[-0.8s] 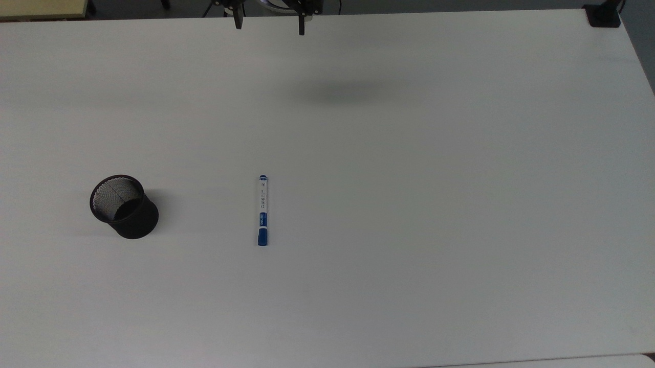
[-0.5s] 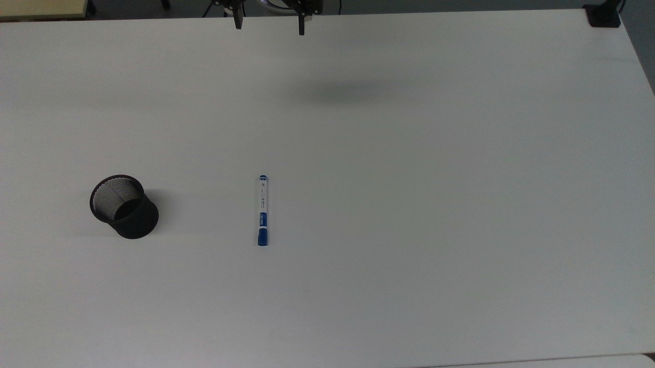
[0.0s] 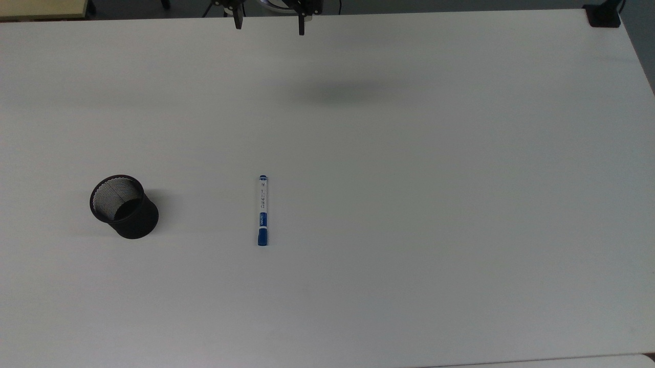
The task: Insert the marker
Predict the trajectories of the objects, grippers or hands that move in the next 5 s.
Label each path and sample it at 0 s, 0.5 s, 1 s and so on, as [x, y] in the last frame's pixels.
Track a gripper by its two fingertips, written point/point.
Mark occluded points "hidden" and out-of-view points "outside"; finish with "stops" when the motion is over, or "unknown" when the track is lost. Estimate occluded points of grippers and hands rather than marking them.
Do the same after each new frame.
blue and white marker: [263, 211] [263, 211] [263, 211] [263, 211] [263, 211] [263, 211] [263, 211] [260, 213] [255, 216] [187, 205] [117, 196]
gripper: [241, 25]/[299, 30] [242, 30]/[299, 36] [245, 69]/[301, 74] [252, 142]/[304, 147] [251, 190]/[300, 194] [246, 221]/[285, 225] [253, 237]/[281, 238] [258, 242]/[267, 243] [249, 247]/[258, 248] [179, 234]/[190, 237] [83, 221]/[95, 225]

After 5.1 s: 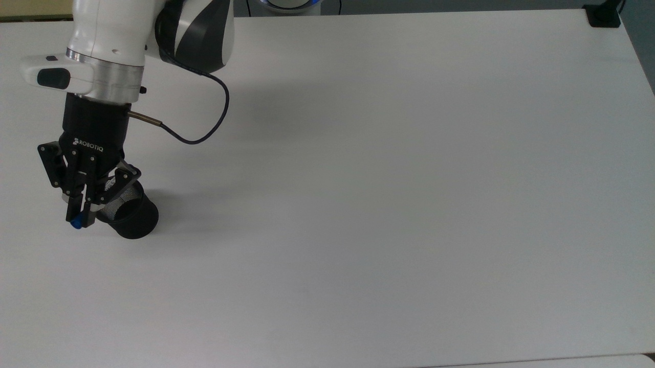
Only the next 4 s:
blue and white marker: [98, 193] [99, 201] [97, 211] [101, 215] [114, 212] stops
gripper: [73, 220]/[85, 224] [72, 224]/[83, 228] [69, 233]/[80, 237] [72, 232]/[86, 237] [62, 224]/[104, 238] [125, 225]/[182, 239] [223, 169]/[281, 179] [252, 71]/[309, 81] [233, 39]/[291, 46]

